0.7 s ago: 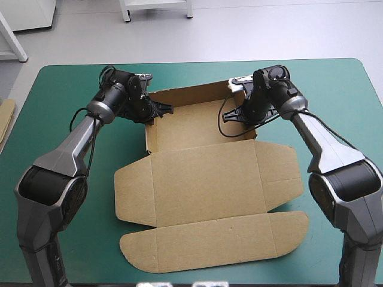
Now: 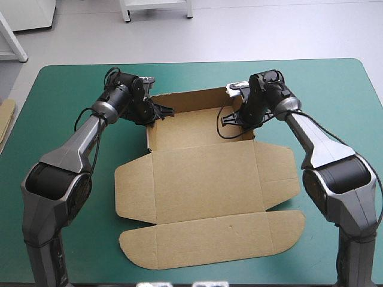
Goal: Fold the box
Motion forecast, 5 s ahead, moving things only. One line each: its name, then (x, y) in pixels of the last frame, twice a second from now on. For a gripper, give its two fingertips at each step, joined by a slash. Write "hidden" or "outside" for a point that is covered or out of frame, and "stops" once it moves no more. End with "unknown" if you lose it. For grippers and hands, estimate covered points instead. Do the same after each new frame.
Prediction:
brown cardboard box: (208, 182) (208, 180) (208, 179) (208, 179) (208, 179) (208, 179) (208, 179) (208, 179) (209, 181) (231, 178) (275, 167)
left gripper: (149, 125)/(153, 126) (141, 120)/(160, 120) (142, 107)/(165, 111) (138, 105)/(159, 109) (121, 122)/(146, 126) (96, 146)/(126, 154) (81, 160)/(113, 169) (81, 163)/(113, 172) stops
right gripper: (243, 127)/(248, 126) (237, 126)/(256, 122) (237, 118)/(259, 113) (243, 113)/(263, 106) (250, 114)/(269, 106) (249, 115)/(268, 108) (243, 119)/(264, 112) (236, 125)/(260, 120) (239, 129)/(252, 126) (264, 127)/(269, 125) (318, 127)/(323, 127)

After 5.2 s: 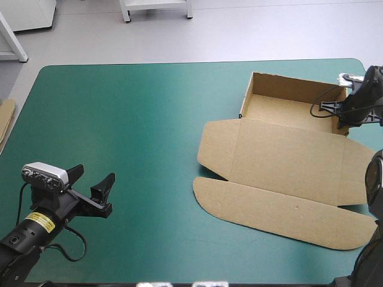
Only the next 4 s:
brown cardboard box: (291, 162) (324, 163) (333, 163) (340, 164) (344, 164) stops
right gripper: (339, 127)/(344, 128) (380, 137)/(382, 139) outside outside outside outside outside outside (289, 179)/(315, 173)

